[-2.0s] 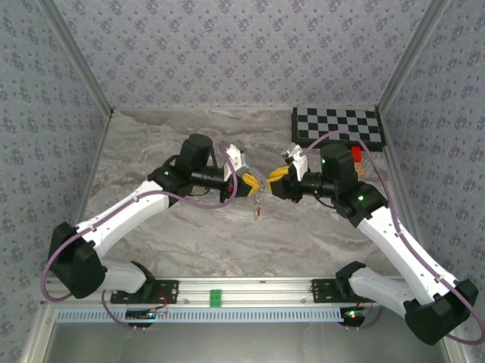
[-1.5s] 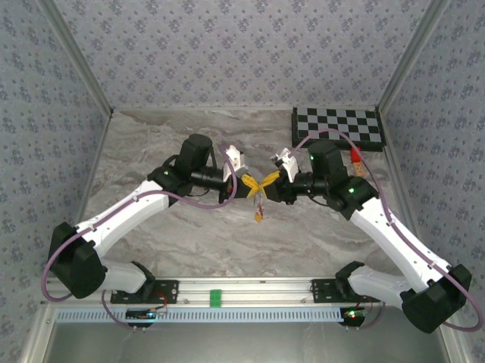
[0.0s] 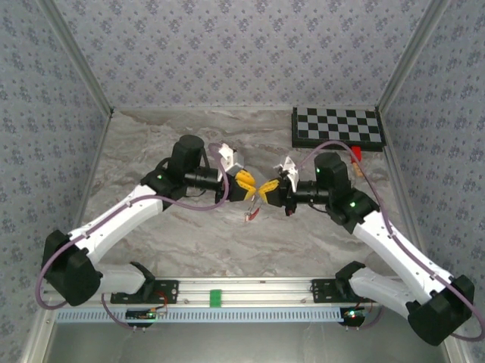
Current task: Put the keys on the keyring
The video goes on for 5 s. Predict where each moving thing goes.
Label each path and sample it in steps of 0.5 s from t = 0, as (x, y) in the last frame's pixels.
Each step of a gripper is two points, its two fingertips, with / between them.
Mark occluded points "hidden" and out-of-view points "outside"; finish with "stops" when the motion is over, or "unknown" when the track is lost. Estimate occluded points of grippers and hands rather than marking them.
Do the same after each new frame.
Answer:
large keyring with red sleeve: (255, 206) (260, 197) (264, 188) (264, 186) (268, 188) (273, 191) (269, 189) (264, 186) stops
key with yellow tag: (248, 216) (255, 209) (263, 203) (260, 201) (260, 200) (259, 199) (263, 200) (267, 202) stops
robot's left gripper: (254, 183)/(255, 189) (255, 172)/(255, 180) (258, 173)/(259, 180) (260, 173)/(262, 183) (261, 175)/(262, 182) (264, 181)/(264, 181) (261, 175)/(262, 182) (255, 164)/(256, 171) (258, 165)/(260, 171) (260, 168)/(261, 173) (261, 173)/(261, 173)
robot's right gripper: (259, 192)/(259, 192) (267, 184)/(267, 184) (271, 173)/(271, 173) (271, 172)/(271, 172) (270, 172)/(270, 172) (271, 171)/(271, 171) (272, 171)/(272, 171) (268, 170)/(268, 170) stops

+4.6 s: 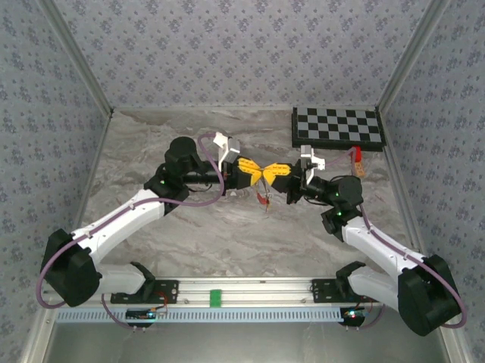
large keyring with red sleeve: (263, 188) (261, 188) (258, 197) (257, 199) (255, 201) (255, 203) (258, 198) (255, 180) (255, 176) (256, 177) (265, 175)
key with yellow tag: (267, 206) (269, 203) (260, 213) (259, 215) (258, 218) (258, 219) (258, 214) (257, 196) (258, 194) (259, 196) (269, 195)
robot's left gripper: (260, 169)/(261, 173) (260, 173)/(260, 173) (258, 183)/(258, 183) (255, 190)/(255, 190) (255, 191)/(255, 191) (254, 190)/(254, 190) (253, 178)/(254, 186) (249, 165)/(251, 173) (246, 159)/(250, 169) (251, 167)/(251, 168) (257, 173)/(257, 174)
robot's right gripper: (264, 171)/(264, 171) (266, 170)/(266, 167) (267, 179)/(270, 173) (261, 189)/(263, 183) (257, 191)/(258, 188) (256, 191)/(256, 191) (260, 185)/(260, 185) (259, 162)/(259, 162) stops

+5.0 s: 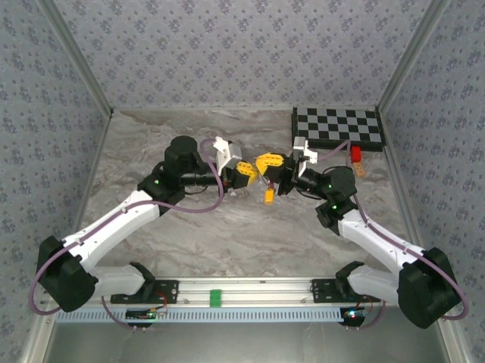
large keyring with red sleeve: (265, 175) (259, 176) (256, 177) (255, 178) (255, 178) (253, 184) (252, 191) (252, 194) stops
key with yellow tag: (269, 195) (263, 194) (258, 196) (258, 197) (257, 196) (258, 200) (257, 206) (255, 210) stops
robot's left gripper: (257, 173)/(257, 173) (252, 170)/(254, 179) (246, 156)/(249, 164) (251, 159)/(252, 163) (252, 162)/(252, 162) (251, 171)/(251, 171) (250, 177)/(250, 177) (250, 181)/(250, 181) stops
robot's right gripper: (257, 160)/(257, 160) (258, 160)/(258, 160) (257, 162)/(257, 162) (257, 163)/(257, 163) (256, 163)/(256, 162) (264, 175)/(266, 171) (257, 175)/(260, 170) (253, 179)/(255, 174) (252, 183)/(253, 178) stops

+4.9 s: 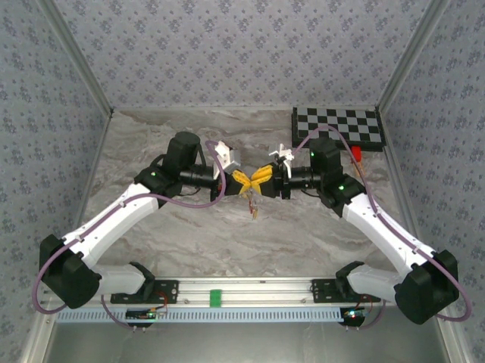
large keyring with red sleeve: (252, 197) (251, 198) (254, 191) (256, 185) (257, 178) (256, 177) (258, 178) (266, 176) (266, 177) (260, 181) (256, 181)
key with yellow tag: (255, 213) (255, 214) (258, 208) (261, 201) (261, 196) (258, 195) (255, 196) (269, 192) (273, 193) (266, 197) (260, 197)
robot's left gripper: (250, 184)/(250, 184) (249, 184)/(249, 184) (249, 180)/(250, 187) (245, 165)/(248, 175) (247, 161)/(251, 173) (252, 165)/(257, 176) (255, 169)/(256, 171) (263, 178)/(263, 178) (260, 179)/(260, 179) (254, 176)/(254, 176) (250, 172)/(250, 172)
robot's right gripper: (251, 185)/(252, 179) (251, 184)/(251, 184) (251, 182)/(251, 182) (259, 167)/(259, 167) (262, 159)/(262, 159) (260, 161)/(260, 161) (260, 161)/(260, 161) (260, 161)/(260, 161) (260, 163)/(260, 163) stops

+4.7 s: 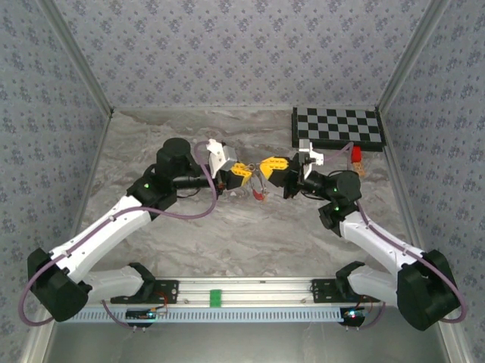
large keyring with red sleeve: (258, 182) (254, 180) (251, 177) (255, 169) (266, 157) (276, 144) (266, 151) (262, 156) (261, 161) stops
key with yellow tag: (264, 198) (257, 196) (249, 194) (255, 184) (270, 169) (285, 154) (273, 167) (271, 174) (273, 176) stops
key with yellow tag: (248, 173) (250, 168) (253, 164) hidden hidden hidden hidden hidden hidden hidden hidden
robot's left gripper: (250, 173)/(250, 173) (249, 172)/(249, 172) (250, 168)/(250, 168) (258, 156)/(258, 156) (272, 134)/(272, 134) (271, 141)/(271, 141) (262, 160)/(262, 160) (256, 165)/(256, 165) (250, 173)/(251, 173) (245, 178)/(246, 179) (238, 185)/(241, 186)
robot's right gripper: (262, 165)/(262, 165) (260, 168)/(260, 168) (267, 177)/(273, 165) (281, 184)/(296, 171) (296, 185)/(320, 178) (300, 186)/(325, 180) stops

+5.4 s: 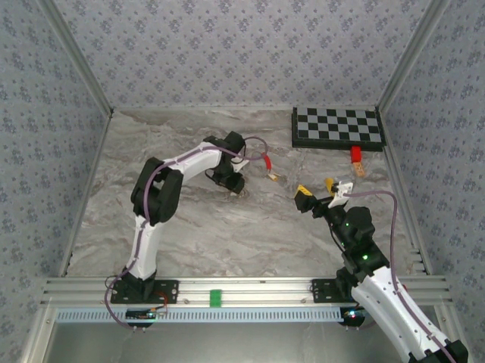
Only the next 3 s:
robot's left gripper: (229, 188)/(236, 191) (219, 170)/(230, 173) (155, 163)/(184, 161) (125, 176)/(153, 169) (126, 179)/(152, 172) (132, 179)/(158, 174) (134, 175)/(160, 171)
robot's right gripper: (299, 186)/(324, 181) (300, 186)/(324, 181) (303, 184)/(329, 182) (318, 178)/(346, 180) (327, 176)/(354, 179) (326, 177)/(353, 179) (328, 171)/(355, 174)

